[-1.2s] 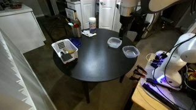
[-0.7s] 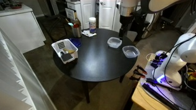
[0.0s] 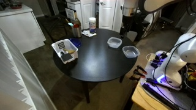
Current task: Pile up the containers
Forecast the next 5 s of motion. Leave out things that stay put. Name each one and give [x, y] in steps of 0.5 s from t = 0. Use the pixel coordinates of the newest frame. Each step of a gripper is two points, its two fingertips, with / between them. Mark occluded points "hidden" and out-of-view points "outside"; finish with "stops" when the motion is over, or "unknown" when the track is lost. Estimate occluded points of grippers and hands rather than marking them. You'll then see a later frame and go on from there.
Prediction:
clear plastic container: [131, 52] [131, 52] [131, 52] [131, 52] [131, 52] [131, 52] [131, 52] [131, 52] [132, 52] [134, 51] [136, 47]
gripper: [127, 32]/[122, 38] [127, 34]/[121, 37] [127, 38]/[121, 40] [127, 40]/[120, 42] [123, 51]/[116, 51] [124, 52]/[117, 52] [126, 50]/[118, 50] [127, 52]/[120, 53] [127, 53]/[123, 54] [128, 53]/[127, 53] [129, 48]/[129, 48]

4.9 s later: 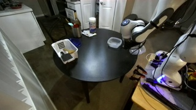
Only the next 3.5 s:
clear plastic container: [137, 49] [134, 42] [128, 36] [121, 32] [116, 35] [115, 36] [115, 39] [115, 42]
gripper: [130, 50]/[129, 50] [127, 43]/[126, 43] [122, 37]/[122, 37] [116, 34]/[116, 34] [115, 39]/[114, 39] [114, 37]/[114, 37] [115, 35]/[114, 39] [116, 35]/[114, 39]

